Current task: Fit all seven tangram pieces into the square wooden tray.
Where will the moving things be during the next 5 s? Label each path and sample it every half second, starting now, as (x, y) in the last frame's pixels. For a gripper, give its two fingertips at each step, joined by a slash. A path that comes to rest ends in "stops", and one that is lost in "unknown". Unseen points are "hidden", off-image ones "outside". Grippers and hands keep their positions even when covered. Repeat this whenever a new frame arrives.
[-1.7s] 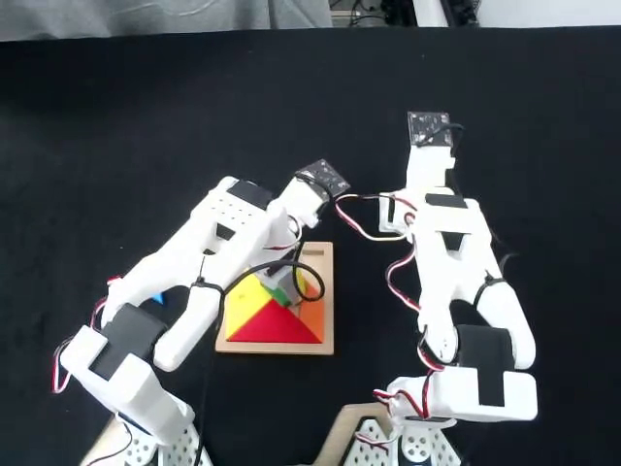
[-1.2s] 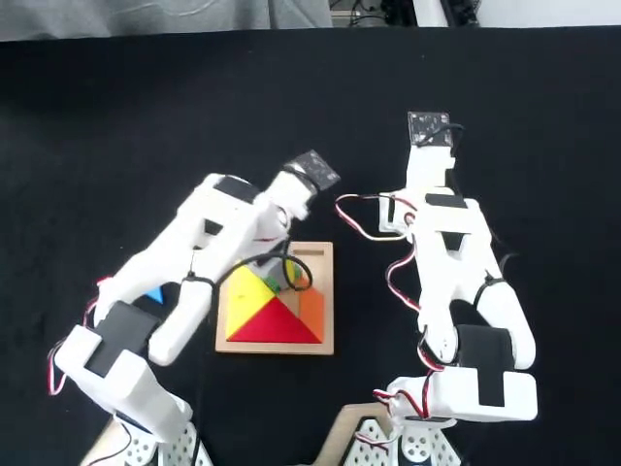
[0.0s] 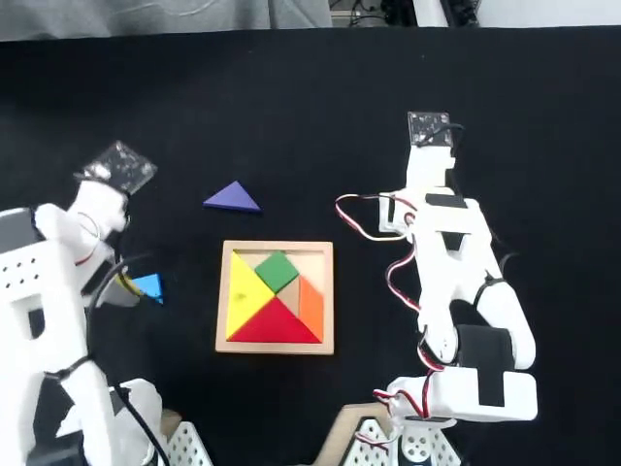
blue triangle: (149, 286) (149, 286) (149, 286) (149, 286) (149, 286) (149, 286) (149, 286) (151, 286) (158, 286) (167, 285) (168, 286)
left gripper: (141, 296)/(109, 297) (133, 299)/(106, 301) (125, 302)/(103, 305) (120, 302)/(103, 306) (114, 295)/(99, 298) (117, 279)/(102, 282) (115, 289)/(100, 290) (118, 294)/(103, 293) (138, 276)/(125, 275) (173, 273)/(159, 270) (191, 260)/(172, 259)

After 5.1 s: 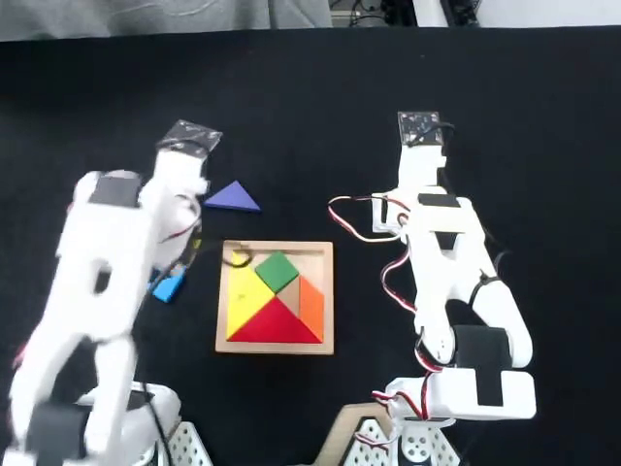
blue triangle: (168, 286) (168, 286) (168, 286) (168, 286) (168, 286) (169, 285) (170, 284) (184, 267) hidden (260, 212) (266, 196)
left gripper: (193, 256)/(173, 256) (170, 311)/(154, 277) (167, 321)/(154, 280) (170, 320)/(158, 277) (173, 319)/(162, 275) (171, 314)/(164, 274) (170, 308)/(166, 273) (181, 290)/(180, 255) (228, 249)/(230, 219) (247, 235)/(251, 204) (264, 217)/(261, 185)

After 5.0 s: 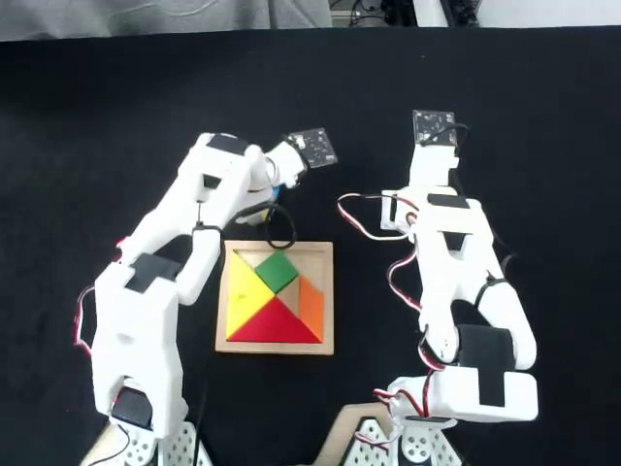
blue triangle: (266, 196) hidden hidden hidden hidden hidden hidden hidden hidden hidden (252, 256)
left gripper: (264, 217)/(261, 185) (275, 225)/(259, 181) (276, 225)/(258, 185) (275, 217)/(261, 185) (268, 230)/(263, 198) (244, 255)/(250, 225) (247, 267)/(252, 238) (247, 272)/(253, 243) (247, 276)/(253, 245) (247, 274)/(252, 243) (244, 266)/(247, 237)
right gripper: (421, 235)/(433, 235) (421, 235)/(433, 235) (421, 235)/(433, 235) (421, 235)/(433, 235) (421, 235)/(433, 235) (421, 235)/(433, 235) (424, 235)/(436, 236) (436, 236)/(448, 238) stops

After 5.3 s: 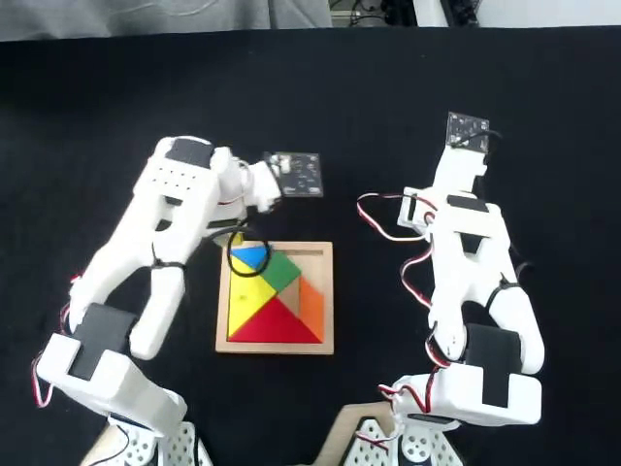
left gripper: (235, 245)/(233, 222) (242, 254)/(241, 234) (251, 261)/(250, 242) (256, 265)/(256, 246) (227, 231)/(216, 220) (171, 197)/(144, 198) (108, 266)/(75, 264) (112, 278)/(79, 278) (126, 279)/(92, 275) stops
right gripper: (438, 236)/(449, 238) (438, 236)/(449, 238) (438, 236)/(449, 238) (438, 236)/(449, 238) (438, 236)/(449, 238) (435, 236)/(446, 237) (416, 235)/(428, 235) (396, 236)/(408, 235) (320, 228)/(330, 220) (247, 208)/(259, 195) (221, 208)/(238, 189)

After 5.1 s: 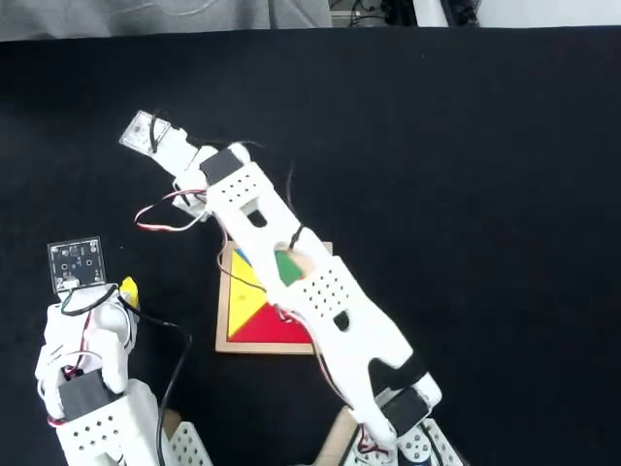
purple triangle: hidden (281, 198) (314, 210) (314, 210) (314, 210) (314, 210) (314, 210) (313, 209) (316, 215) (315, 233) (313, 254)
right gripper: (217, 209)/(236, 188) (277, 203)/(293, 184) (333, 193)/(349, 175) (394, 163)/(412, 149) (362, 191)/(381, 168) (311, 220)/(326, 191) (310, 224)/(324, 195) (311, 221)/(324, 195) (315, 227)/(326, 202) (312, 244)/(326, 221) (308, 263)/(326, 243)

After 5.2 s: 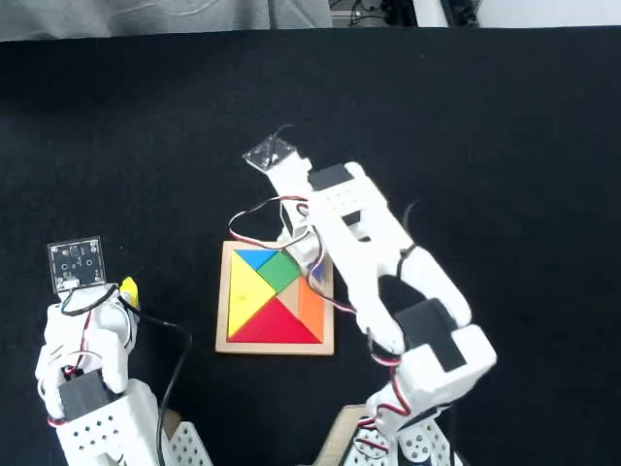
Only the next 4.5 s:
right gripper: (307, 271)/(326, 252) (306, 273)/(326, 255) (305, 276)/(327, 258) (303, 277)/(327, 258) (308, 270)/(334, 249) (335, 267)/(359, 252) (332, 276)/(353, 260) (320, 276)/(340, 258) (310, 275)/(331, 258) (306, 278)/(326, 260)

